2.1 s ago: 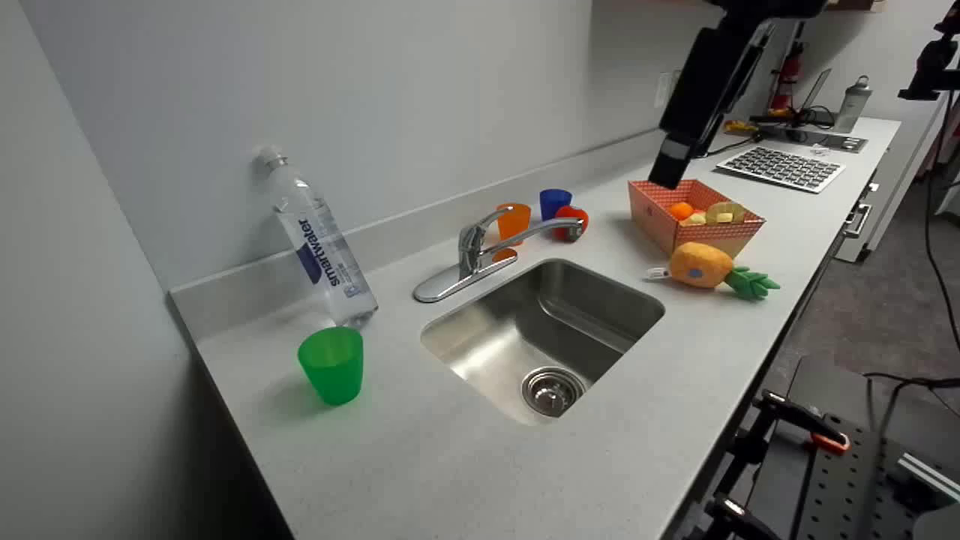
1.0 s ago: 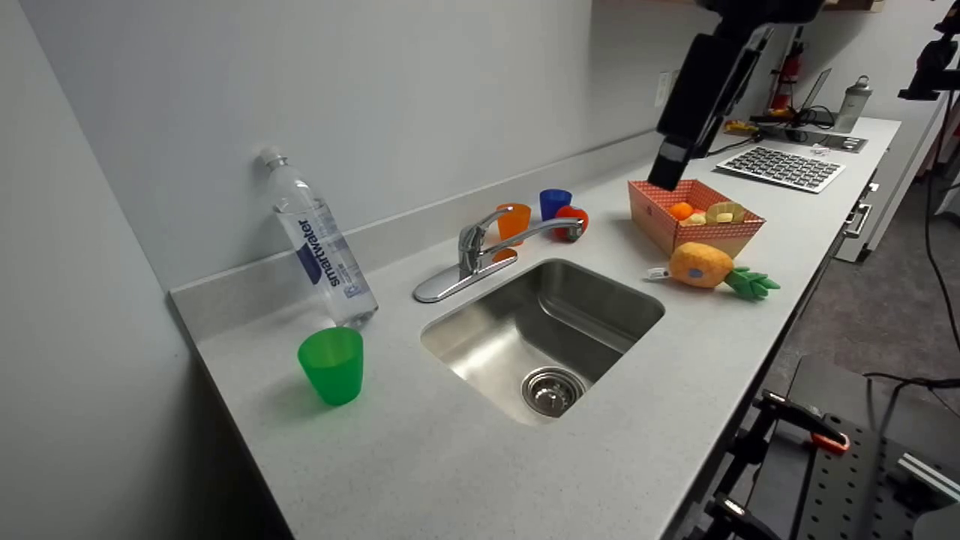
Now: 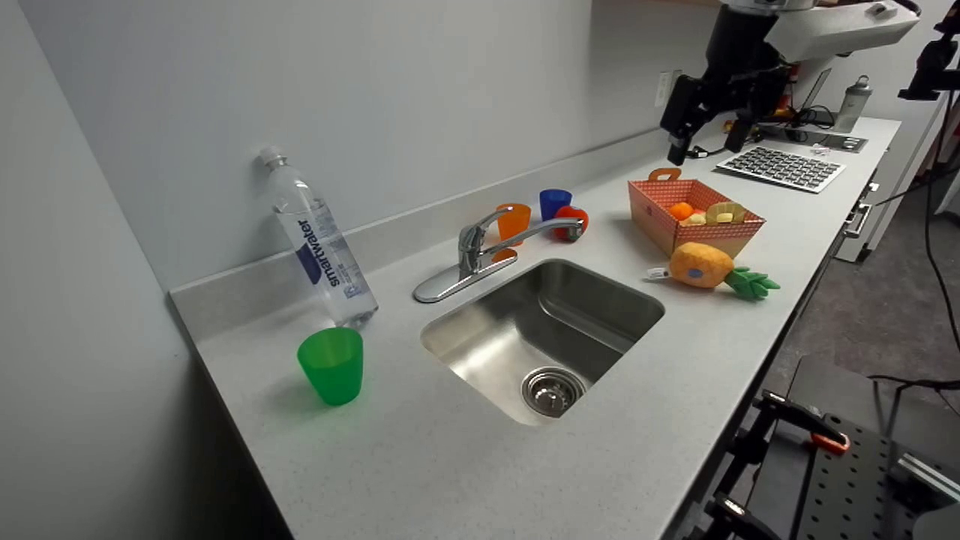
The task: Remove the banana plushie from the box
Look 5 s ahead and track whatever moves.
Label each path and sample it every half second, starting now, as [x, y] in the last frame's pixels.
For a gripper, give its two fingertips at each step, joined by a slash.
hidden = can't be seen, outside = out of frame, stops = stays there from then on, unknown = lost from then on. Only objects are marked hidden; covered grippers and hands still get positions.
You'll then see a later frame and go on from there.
gripper: [729, 148]/[677, 161] [734, 148]/[678, 158] [732, 150]/[676, 159] [724, 156]/[665, 155] [727, 159]/[674, 155] [726, 178]/[678, 175] [725, 199]/[679, 198] [735, 213]/[689, 212] [719, 215]/[693, 215] [692, 188]/[692, 188] [710, 190]/[685, 188]

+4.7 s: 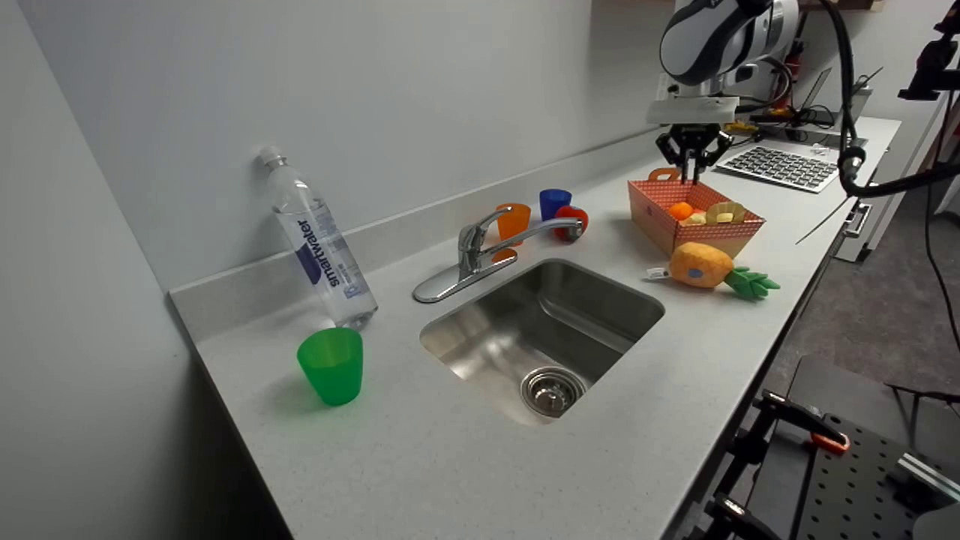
yellow banana plushie: [699, 220] [699, 220] [701, 222] [703, 224] [703, 224] [703, 224] [703, 224] [705, 224] [710, 223] [709, 216] [679, 191]
gripper: [696, 182]/[686, 182] [724, 198]/[688, 197] [744, 213]/[698, 213] [742, 218]/[705, 219] [712, 205]/[702, 205] [702, 199]/[700, 199] [723, 205]/[693, 205] [740, 218]/[695, 220] [737, 225]/[707, 227] [722, 222]/[714, 223] [690, 183]/[684, 183]

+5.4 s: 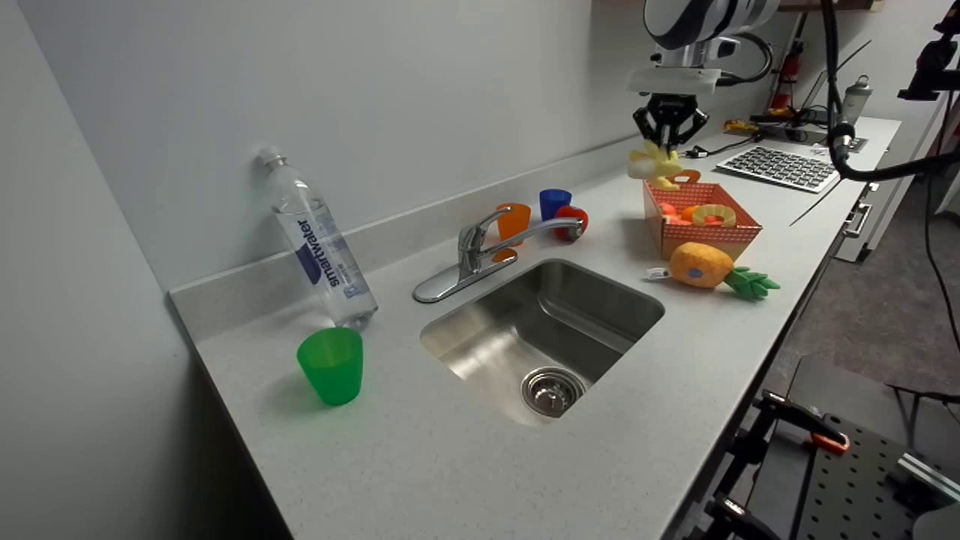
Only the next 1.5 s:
yellow banana plushie: [655, 164] [644, 182] [633, 200] [624, 214]
gripper: [667, 161]/[661, 160] [635, 161]/[629, 161] [629, 188]/[623, 187] [647, 196]/[619, 195]

